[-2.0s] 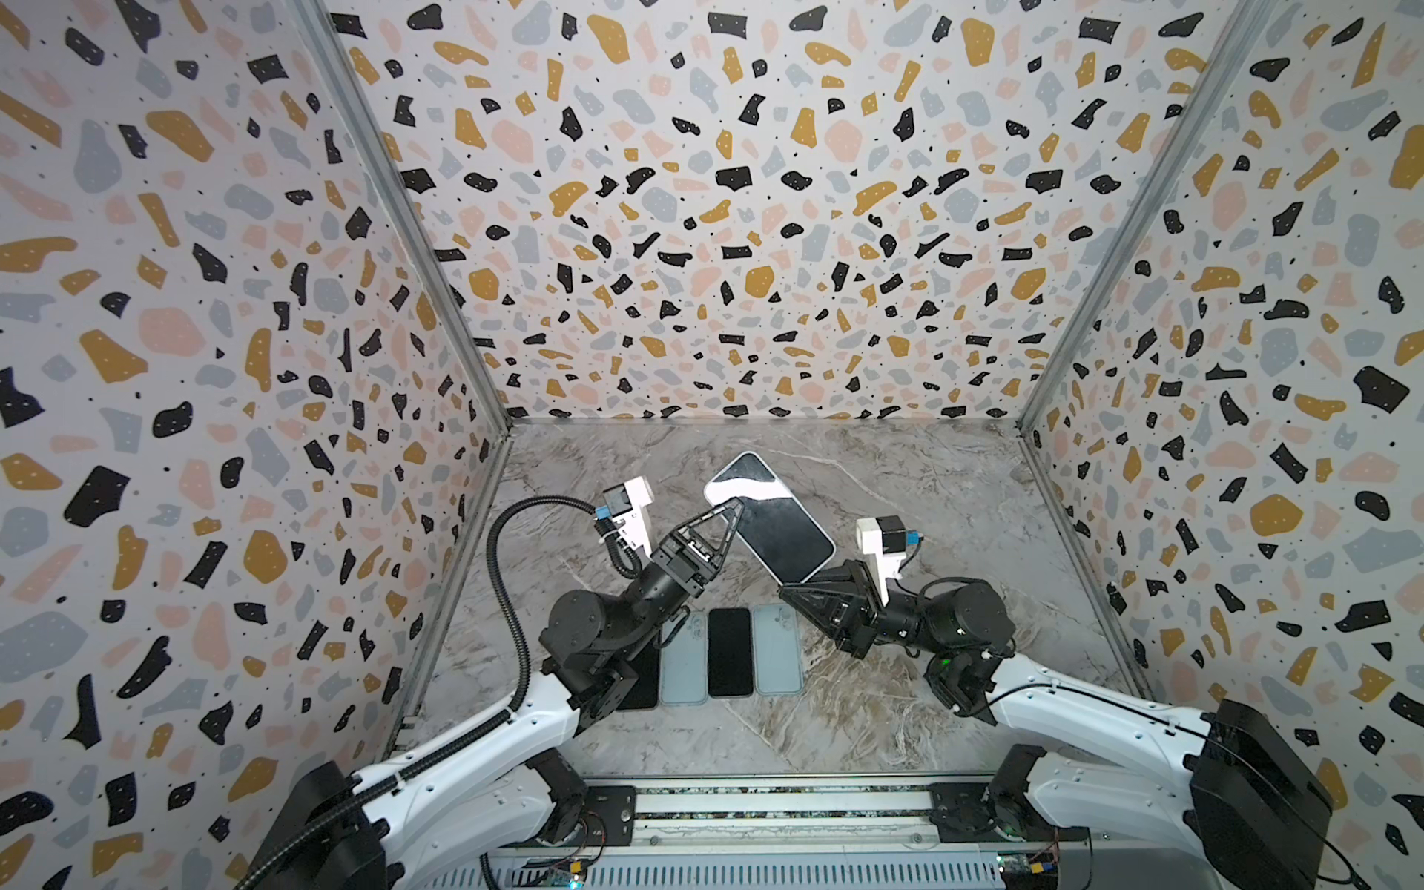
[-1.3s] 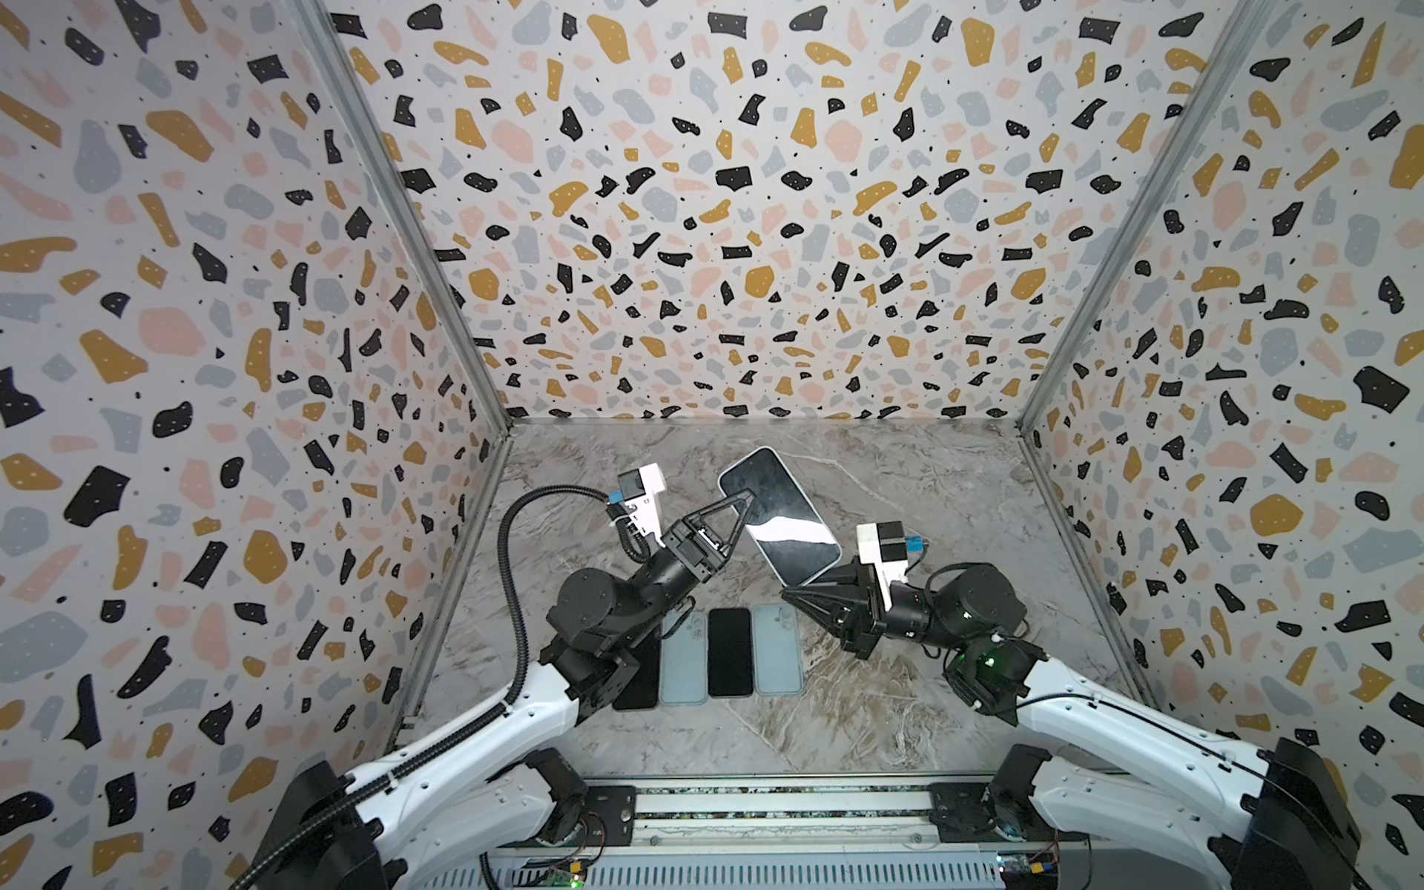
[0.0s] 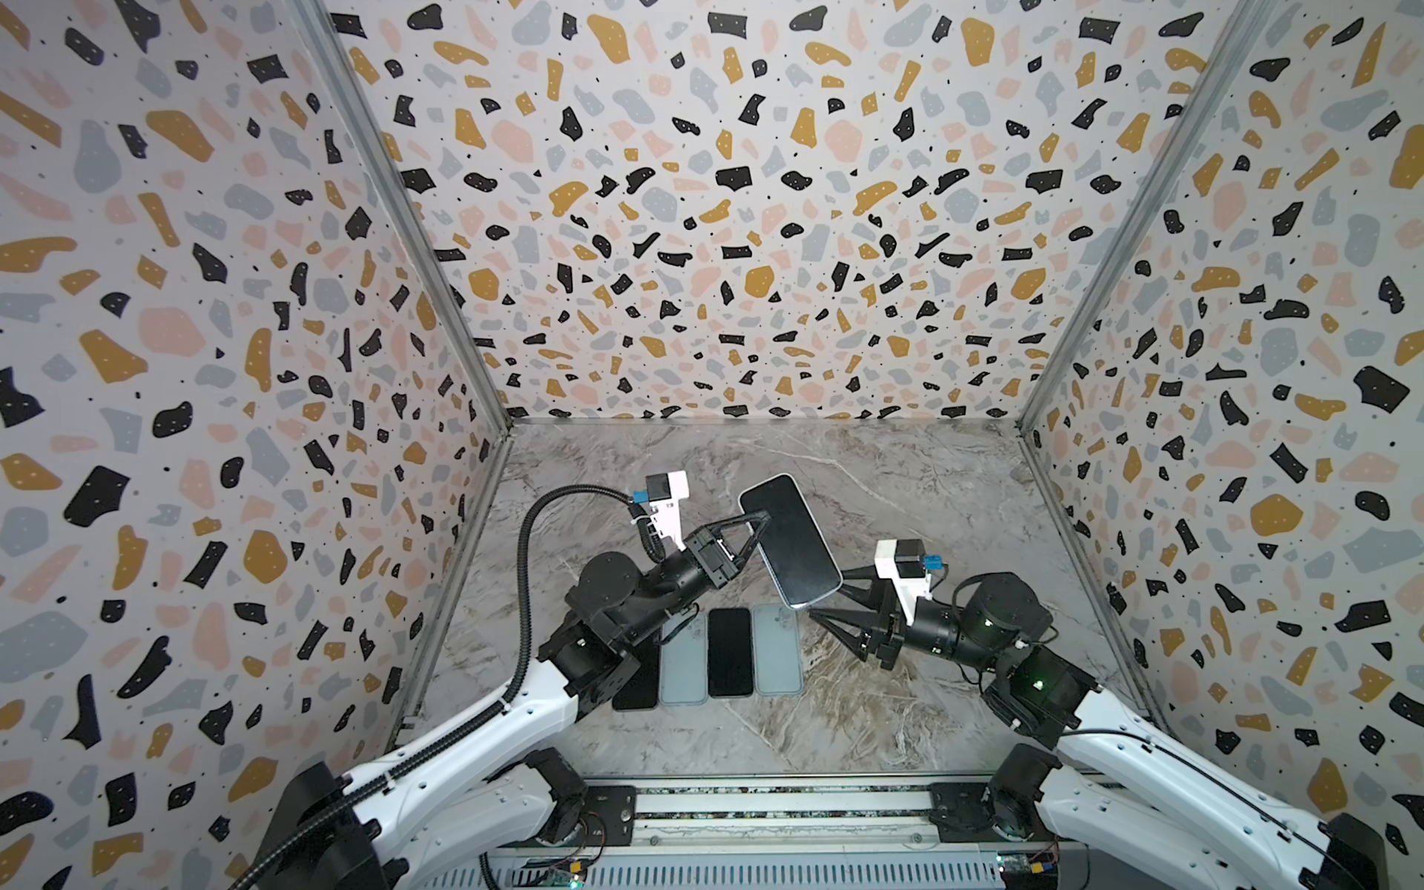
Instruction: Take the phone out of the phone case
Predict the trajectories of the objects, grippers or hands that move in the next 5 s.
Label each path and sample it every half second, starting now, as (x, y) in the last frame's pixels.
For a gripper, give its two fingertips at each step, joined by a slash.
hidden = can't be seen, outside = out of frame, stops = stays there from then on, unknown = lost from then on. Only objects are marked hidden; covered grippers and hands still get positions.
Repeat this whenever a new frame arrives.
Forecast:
robot's left gripper: (764, 514)/(766, 513) (781, 507)/(783, 507) (784, 500)/(784, 500) (785, 499)/(784, 500) (788, 502)/(788, 503) (793, 504)/(793, 505) (815, 499)/(814, 499) stops
robot's right gripper: (811, 613)/(820, 580) (864, 602)/(871, 571) (861, 586)/(857, 567) (860, 578)/(856, 567) (858, 576)/(856, 571) (855, 589)/(853, 584) (840, 609)/(838, 603) (832, 599)/(830, 593) (850, 624)/(843, 599) (827, 620)/(819, 596) (821, 611)/(813, 589)

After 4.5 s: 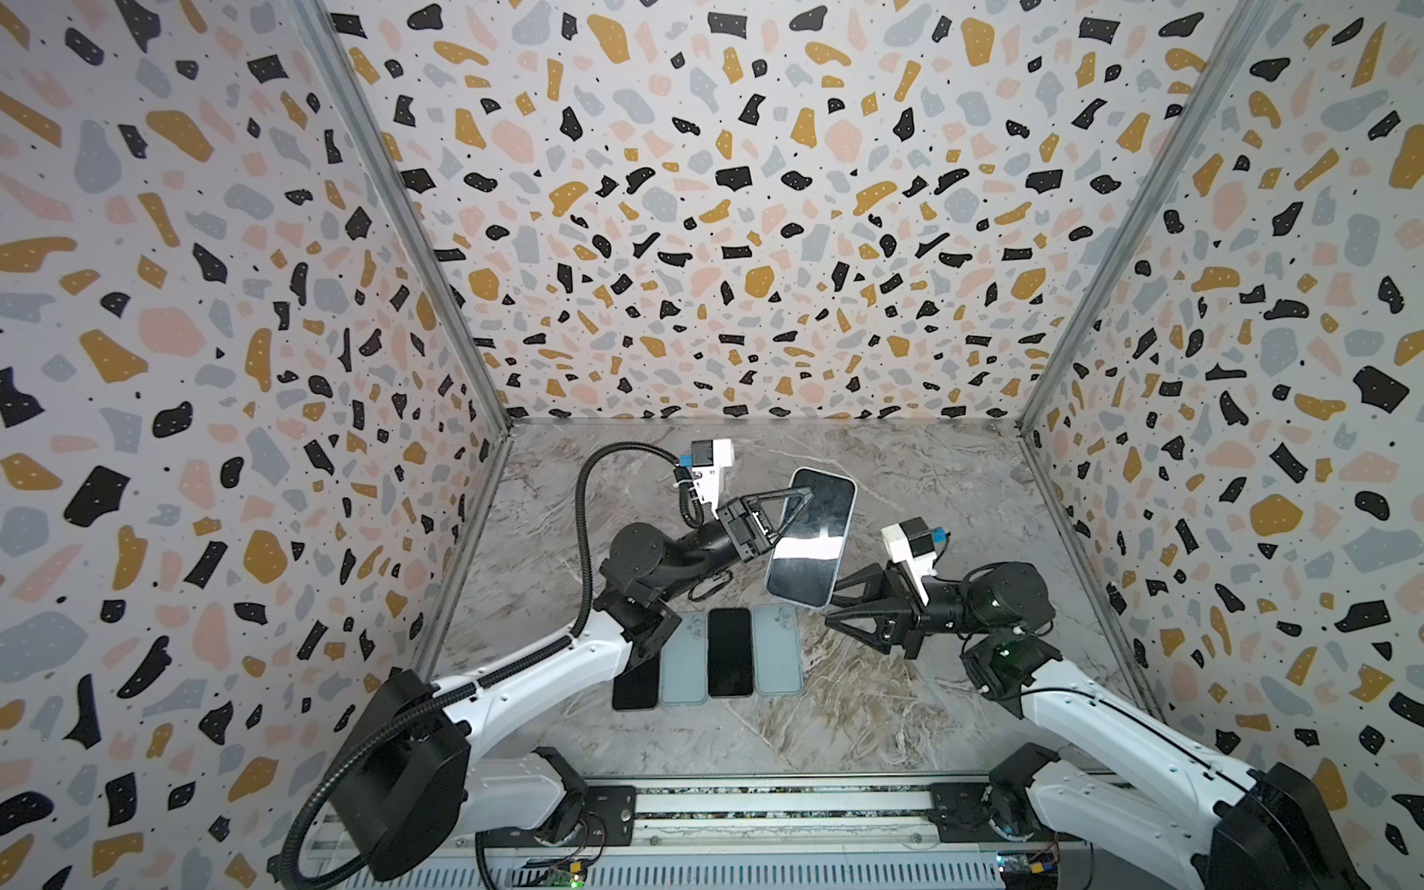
black phone: (812, 538) (810, 538) (808, 535) (806, 530) (810, 539) (810, 543) (821, 547) (837, 550) stops
light blue phone case: (812, 538) (810, 538) (808, 537) (806, 532) (810, 539) (810, 543) (821, 548) (837, 552) stops
robot's left gripper: (812, 493)/(812, 493) (812, 494)/(812, 493) (810, 494)/(811, 494) (805, 490)/(806, 489) (810, 497)/(810, 497) (811, 501)/(811, 501) (814, 508)/(815, 508) (830, 533)/(839, 528) (800, 521)/(830, 521) (794, 522)/(850, 573) (821, 579)/(844, 639)
robot's right gripper: (826, 618)/(819, 595) (820, 611)/(813, 588) (815, 609)/(808, 587) (811, 601)/(804, 582) (813, 579)/(808, 564) (815, 581)/(811, 576) (822, 581)/(820, 579) (842, 582)/(841, 581) stops

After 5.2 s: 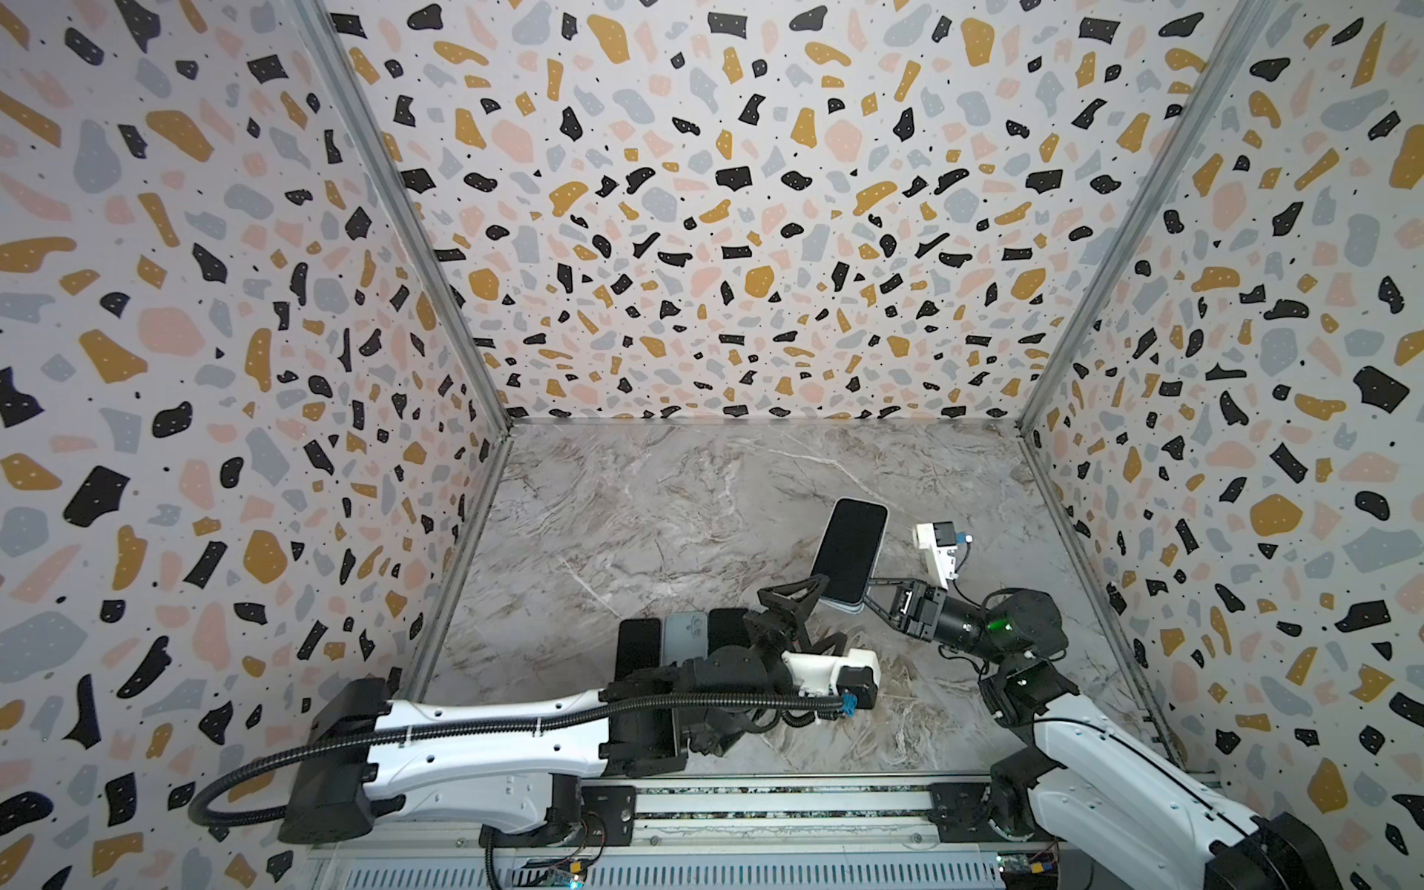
black phone: (848, 550) (848, 551) (849, 552) (851, 553) (849, 557) (846, 557) (838, 554) (826, 564) (822, 601) (825, 631) (824, 640)
light blue phone case: (848, 552) (848, 553) (849, 554) (851, 556) (850, 560) (850, 562) (851, 559) (862, 569) (876, 598) (881, 617) (880, 619)
robot's left gripper: (825, 579)/(842, 634) (829, 560)/(842, 609) (835, 552)/(844, 593) (839, 551)/(845, 580) (848, 556)/(850, 568) (848, 559)/(849, 565) (838, 552)/(840, 558) (824, 557)/(826, 563) (830, 604)/(831, 609) (832, 640)/(832, 645) (835, 638)/(836, 643)
robot's right gripper: (853, 582)/(852, 582) (853, 582)/(852, 582) (852, 583)/(852, 583) (854, 580)/(853, 580) (854, 579)/(853, 579) (855, 583)/(854, 583) (853, 587)/(852, 587) (862, 600)/(862, 601) (883, 629)/(885, 631) (886, 653)/(889, 654) (886, 654)/(889, 655)

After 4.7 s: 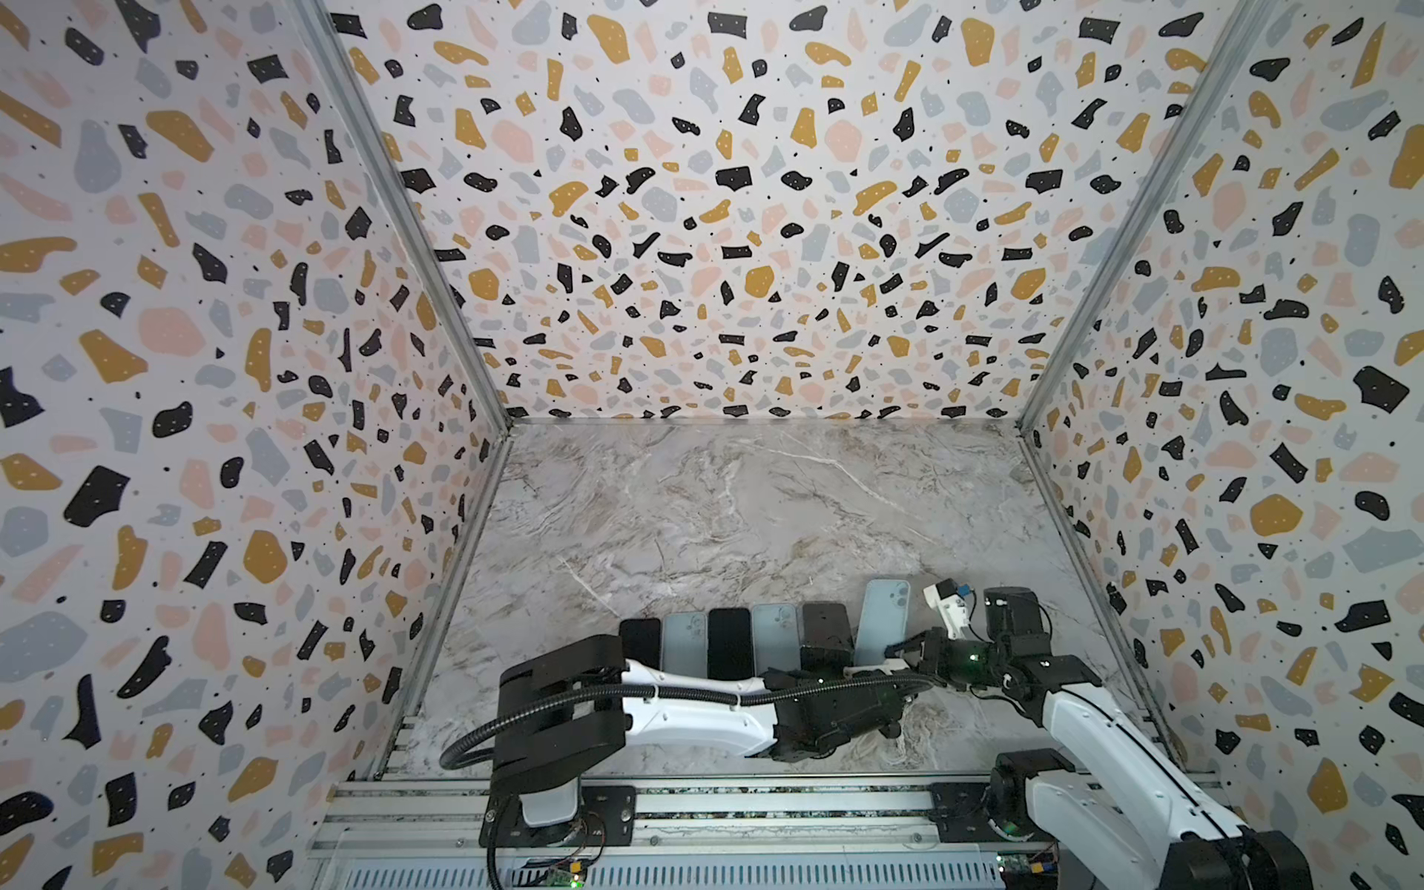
robot's left gripper: (836, 639)/(836, 644) (833, 640)/(833, 645) (835, 639)/(836, 643) (832, 641)/(833, 645) (832, 641)/(834, 648) (832, 649)/(835, 662) (830, 652)/(835, 673) (832, 647)/(841, 677) (779, 558)/(833, 601) (716, 541)/(779, 564) (730, 543)/(789, 564)
robot's right gripper: (886, 654)/(889, 655) (886, 653)/(888, 655) (885, 649)/(888, 650) (886, 652)/(889, 654) (887, 657)/(890, 659) (887, 657)/(890, 659) (887, 657)/(890, 659) (888, 657)/(891, 658) (883, 652)/(886, 654) (875, 652)/(879, 653) (862, 639)/(885, 640)

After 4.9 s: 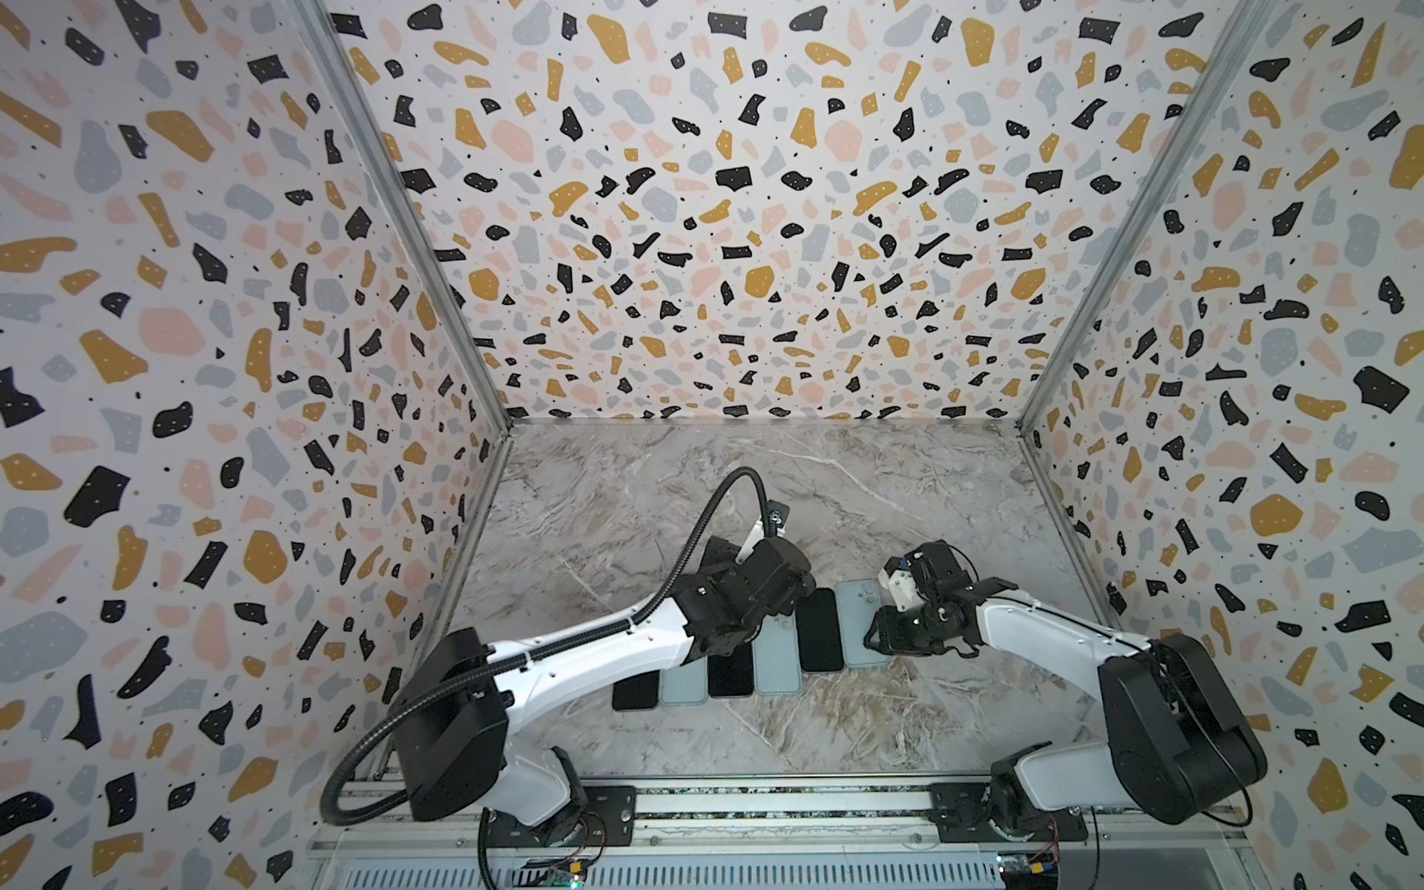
robot's left gripper: (727, 544)/(785, 567) (770, 545)/(796, 554) (799, 553)/(801, 554) (806, 563)/(807, 563) (807, 575)/(808, 576) (810, 581)/(811, 581) (811, 586)/(813, 586) (812, 582)/(814, 583) (756, 475)/(807, 484) (557, 514)/(632, 499) (513, 595)/(580, 572)
robot's right gripper: (865, 643)/(884, 645) (864, 623)/(897, 625) (862, 567)/(865, 567) (852, 564)/(854, 564) (850, 567)/(852, 567) (848, 569)/(850, 569) (848, 580)/(849, 580) (847, 577)/(852, 577) (873, 496)/(912, 489) (945, 529)/(1006, 534) (941, 568)/(1000, 573)

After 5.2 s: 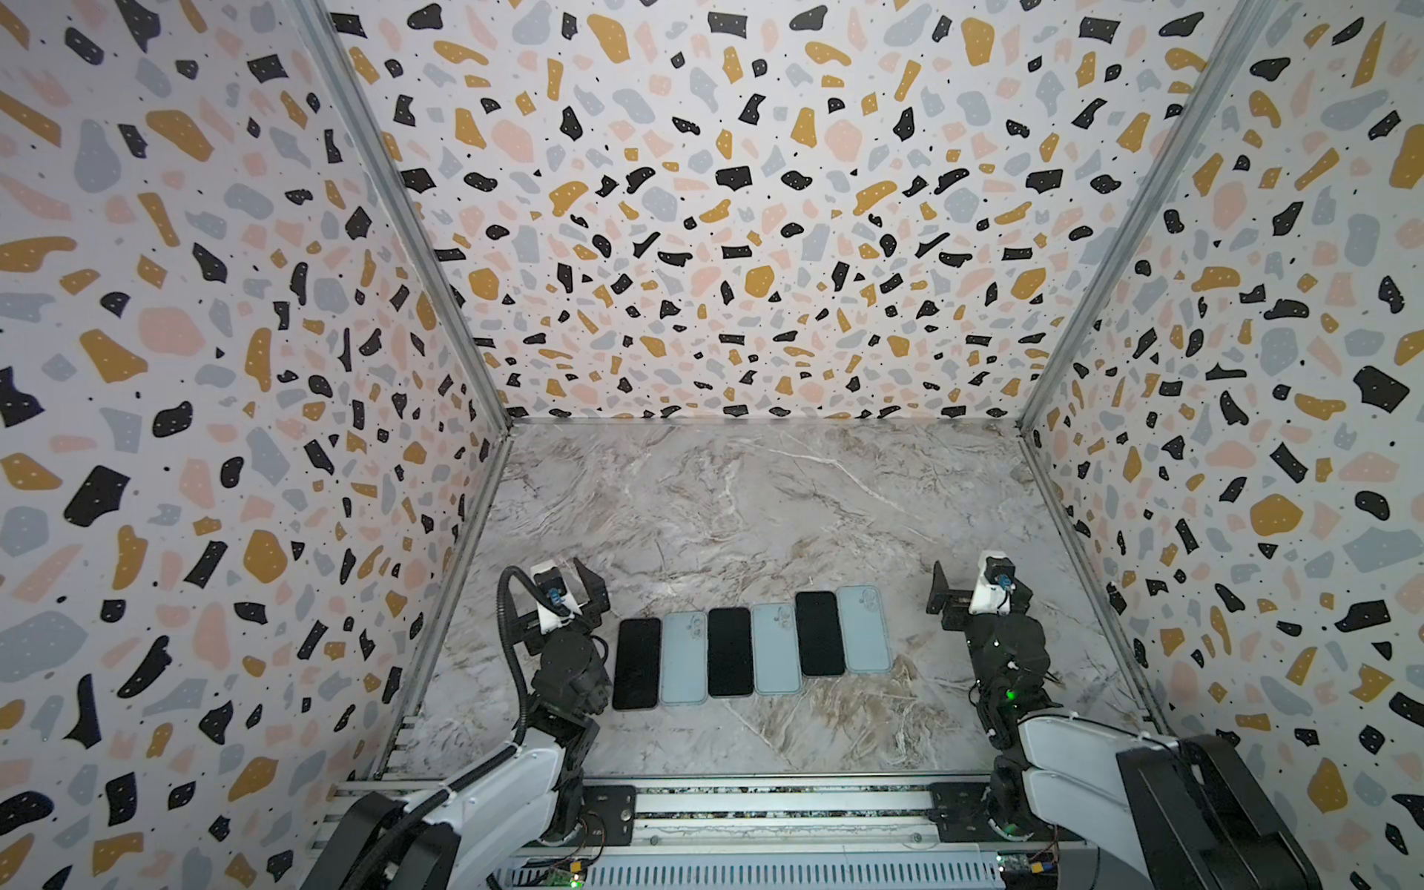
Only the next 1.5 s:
robot's left gripper: (508, 588)/(573, 563) (534, 574)/(595, 561) stops

